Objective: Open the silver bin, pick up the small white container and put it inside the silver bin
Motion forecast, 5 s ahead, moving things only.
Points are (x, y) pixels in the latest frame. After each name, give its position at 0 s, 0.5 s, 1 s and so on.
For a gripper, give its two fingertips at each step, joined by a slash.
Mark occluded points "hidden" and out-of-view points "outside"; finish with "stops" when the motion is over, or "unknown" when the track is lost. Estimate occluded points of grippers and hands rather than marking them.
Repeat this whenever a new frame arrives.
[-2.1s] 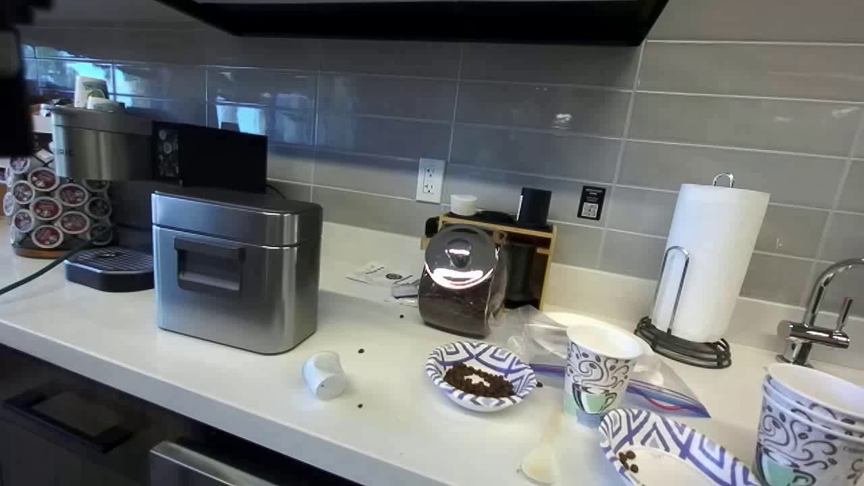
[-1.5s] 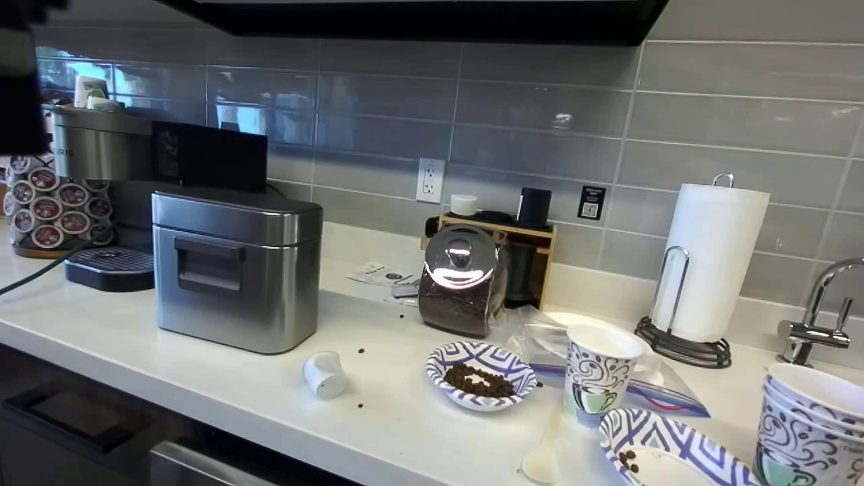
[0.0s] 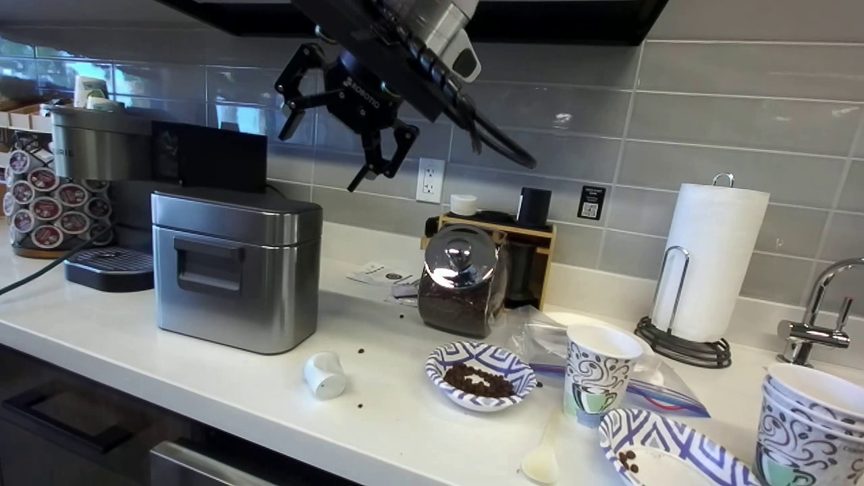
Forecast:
gripper: (349, 189)/(287, 142) (339, 196)/(283, 153) (346, 194)/(290, 152) (343, 173)/(290, 142) (337, 181)/(292, 149) (324, 190)/(284, 154) (304, 191)/(267, 151) (302, 195)/(264, 154) (295, 198)/(257, 158) (285, 198)/(248, 157) (283, 200)/(247, 159)

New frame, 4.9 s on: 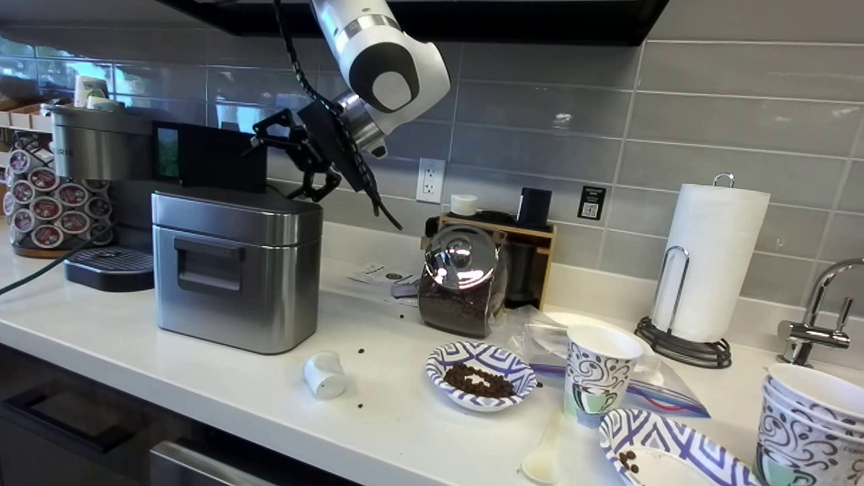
silver bin lid: (235, 198) (235, 198) (235, 198) (235, 198) (235, 195) (236, 191) (236, 187) (232, 179) (228, 172) (216, 168) (202, 164)
gripper: (284, 200)/(247, 159) (276, 203)/(240, 162) (274, 192)/(240, 149) (278, 196)/(244, 154) (278, 202)/(243, 160) (272, 194)/(240, 148) (259, 181)/(231, 132) (238, 173)/(212, 121) (230, 160)/(199, 108) (215, 157)/(175, 103) (215, 158)/(165, 106)

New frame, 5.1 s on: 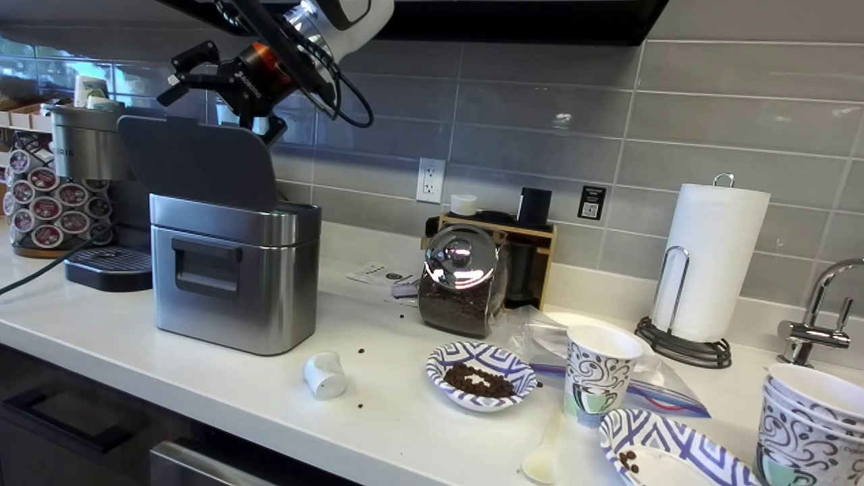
gripper: (216, 157)/(164, 106) (236, 149)/(171, 110) (271, 134)/(204, 112) (293, 94)/(227, 87) (295, 85)/(229, 78) (281, 35)/(202, 25) (259, 30)/(142, 3) (256, 36)/(138, 7) (277, 122)/(156, 90) (307, 220)/(191, 204) (303, 240)/(188, 223)

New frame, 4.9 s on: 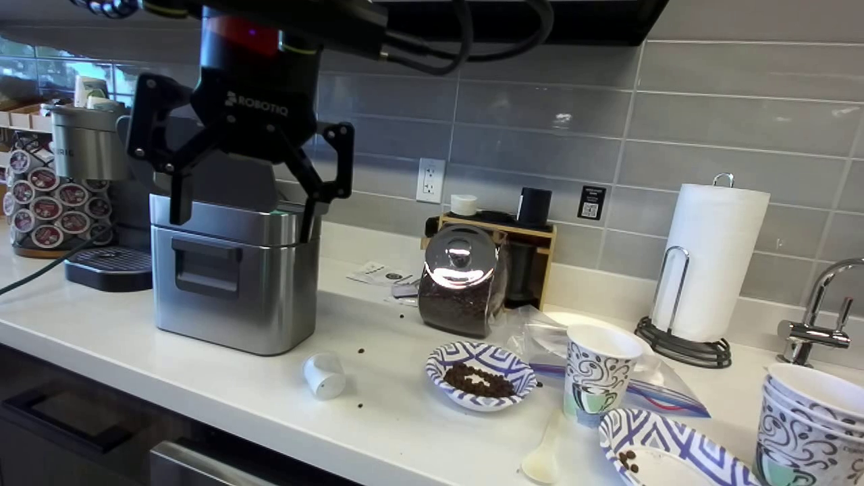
small white container: (324, 375) (324, 375) (324, 375) (324, 375) (324, 375) (324, 375) (324, 375) (329, 373) (334, 371) (339, 348) (345, 280)
gripper: (302, 240)/(187, 224) (336, 255)/(233, 253) (350, 316)/(258, 326) (339, 349)/(253, 362) (354, 361)/(275, 378) (353, 355)/(276, 370) (350, 361)/(278, 375) (353, 368)/(290, 381) (341, 377)/(315, 382) (347, 357)/(327, 360) (354, 297)/(333, 298)

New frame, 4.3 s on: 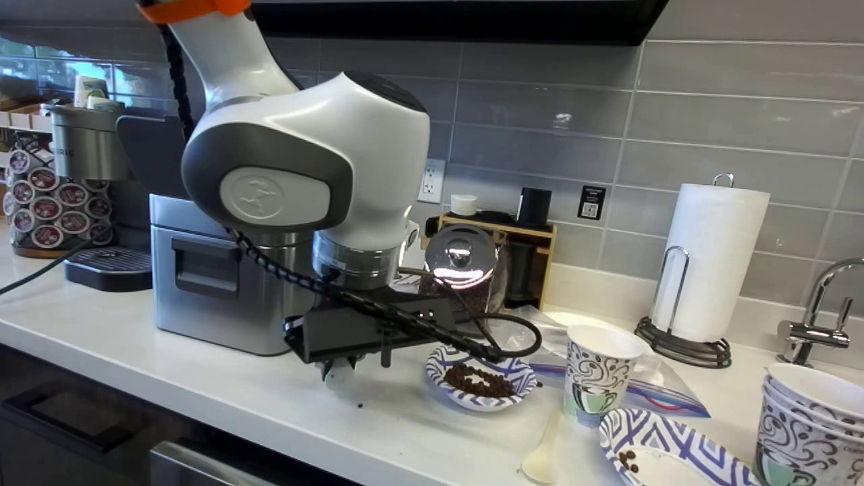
small white container: (337, 370) (343, 303) (348, 236) (351, 178) (346, 158) (334, 126) (311, 129) (290, 134) (282, 136) hidden hidden
gripper: (345, 370)/(325, 374) (352, 317)/(332, 319) (352, 243)/(331, 243) (359, 178)/(340, 176) (354, 166)/(336, 163) (343, 133)/(325, 130) (309, 135)/(292, 129) (295, 143)/(279, 136) (297, 147)/(264, 132) (312, 136)/(256, 110) (288, 98)/(225, 67)

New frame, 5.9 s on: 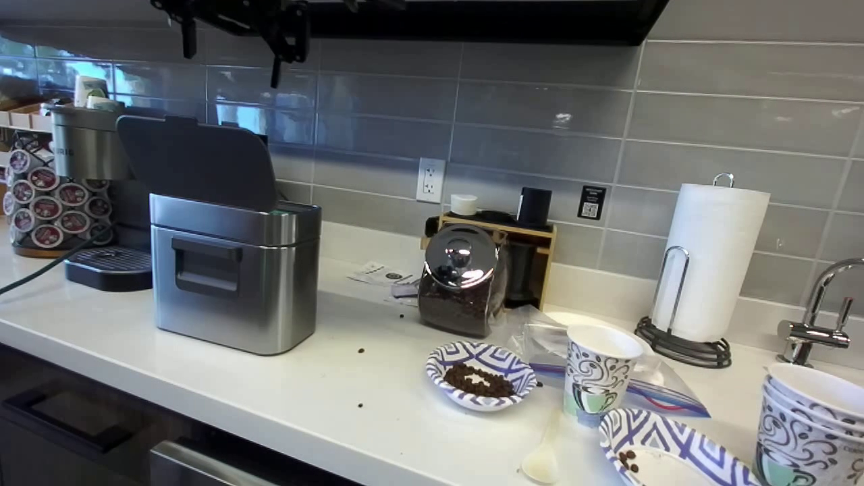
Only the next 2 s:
gripper: (272, 84)/(192, 57) (225, 82)/(134, 47) (224, 123)/(129, 91) (253, 130)/(165, 111) (254, 138)/(169, 122)

